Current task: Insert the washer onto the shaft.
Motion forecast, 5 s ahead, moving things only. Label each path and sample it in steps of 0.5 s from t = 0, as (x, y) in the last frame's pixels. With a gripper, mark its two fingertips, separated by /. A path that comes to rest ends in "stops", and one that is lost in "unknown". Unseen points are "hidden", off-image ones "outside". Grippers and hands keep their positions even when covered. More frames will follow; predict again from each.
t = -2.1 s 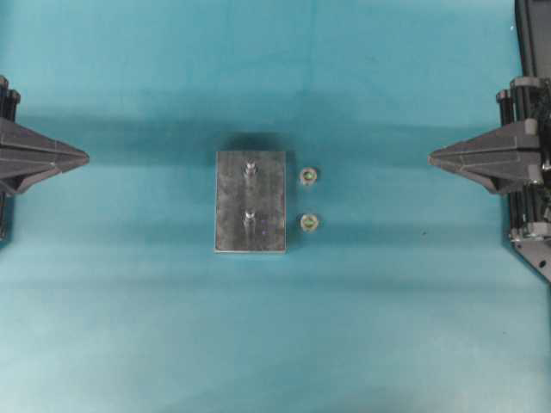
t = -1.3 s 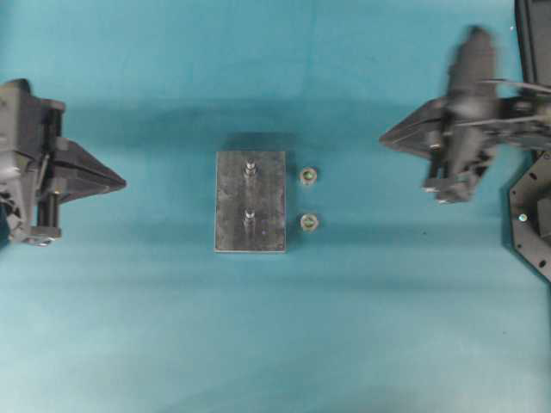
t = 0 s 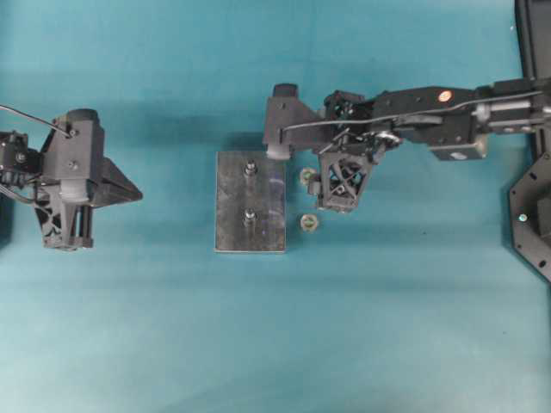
metal washer: (308, 176) (308, 176) (308, 176) (308, 176) (307, 170) (283, 152) (258, 157) (251, 167) stops
robot's right gripper: (313, 188)/(317, 146) (306, 191)/(310, 151) (306, 191)/(309, 154) (308, 186)/(310, 164) (312, 179)/(314, 163) (281, 152)/(283, 135) (259, 163)/(261, 144) (249, 170)/(251, 152) (251, 165)/(253, 147) (252, 167)/(255, 149) (252, 189)/(257, 145)

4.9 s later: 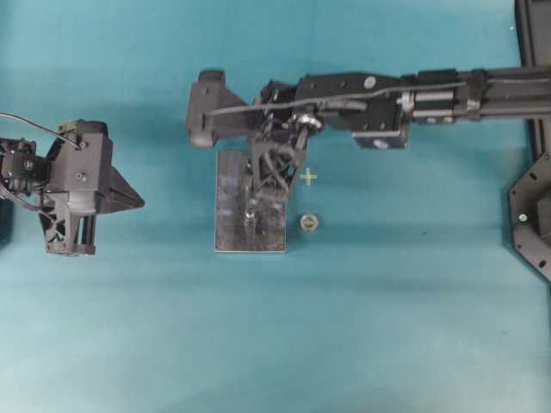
metal washer: (309, 222) (309, 222) (309, 222) (309, 222) (309, 222) (309, 222) (311, 224) (273, 221) (252, 219) stops
robot's right gripper: (252, 183)/(258, 137) (254, 171)/(260, 134) (298, 196)/(305, 158) (309, 243)/(315, 203) (311, 241)/(315, 202) (307, 234)/(311, 205) (313, 226)/(315, 209) (265, 213)/(267, 195) (249, 219)/(251, 200) (250, 220)/(252, 202) (248, 232)/(252, 185)

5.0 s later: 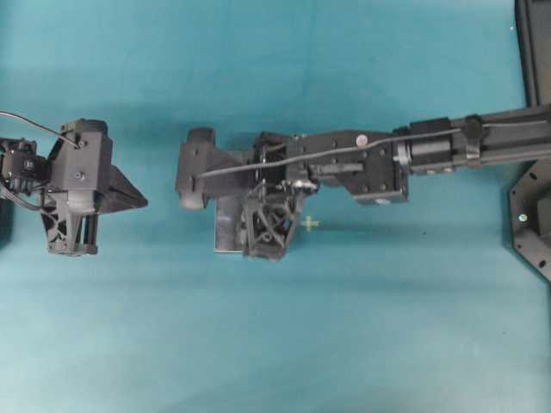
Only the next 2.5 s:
robot's right gripper: (247, 234)/(252, 187) (247, 237)/(251, 199) (248, 226)/(252, 186) (275, 223)/(278, 183) (288, 222)/(291, 182) (289, 223)/(291, 183)

